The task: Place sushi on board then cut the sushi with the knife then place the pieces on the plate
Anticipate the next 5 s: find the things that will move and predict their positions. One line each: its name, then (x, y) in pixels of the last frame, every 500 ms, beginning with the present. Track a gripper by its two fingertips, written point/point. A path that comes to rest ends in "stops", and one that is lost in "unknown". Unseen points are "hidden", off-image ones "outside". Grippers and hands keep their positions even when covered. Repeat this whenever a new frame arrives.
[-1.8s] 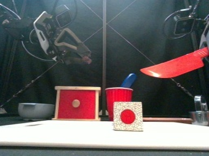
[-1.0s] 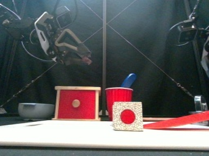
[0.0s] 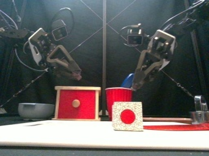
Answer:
sushi piece with green centre: hidden hidden hidden hidden (151, 92) (152, 99) (151, 111) (150, 115) stops
robot's left gripper: (74, 80)/(71, 72) (70, 84)/(67, 77) (69, 85)/(66, 78) (69, 85)/(66, 78) (69, 85)/(66, 79) (69, 86)/(66, 79) (69, 87)/(66, 81) stops
robot's right gripper: (134, 77)/(132, 86) (118, 95)/(118, 100) (116, 100)/(117, 104) (118, 107)/(118, 110) (133, 99)/(132, 101) (150, 97)/(152, 99) (148, 108)/(152, 110) (139, 81)/(138, 89) (128, 90)/(125, 99) (120, 101)/(118, 107) (127, 94)/(127, 98)

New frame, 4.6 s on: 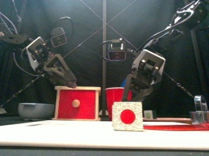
sushi piece with green centre: (124, 116) (124, 116) (124, 116) (124, 116) (124, 116) (124, 116) hidden hidden hidden (180, 110) (186, 116)
robot's right gripper: (118, 105)/(117, 109) (136, 90)/(135, 94) (159, 98)/(162, 100) (158, 103)/(162, 105) (144, 75)/(143, 86) (126, 83)/(125, 96) (119, 91)/(120, 104) (119, 105)/(120, 112) (141, 95)/(141, 101) (170, 106)/(173, 108) (174, 111)/(178, 113)

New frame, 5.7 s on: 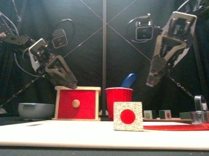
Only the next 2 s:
sushi piece with red centre: (128, 116) (128, 116) (135, 113) (153, 106) (171, 98)
robot's right gripper: (151, 68)/(147, 83) (131, 80)/(127, 96) (119, 96)/(117, 108) (137, 93)/(134, 99) (163, 98)/(165, 100)

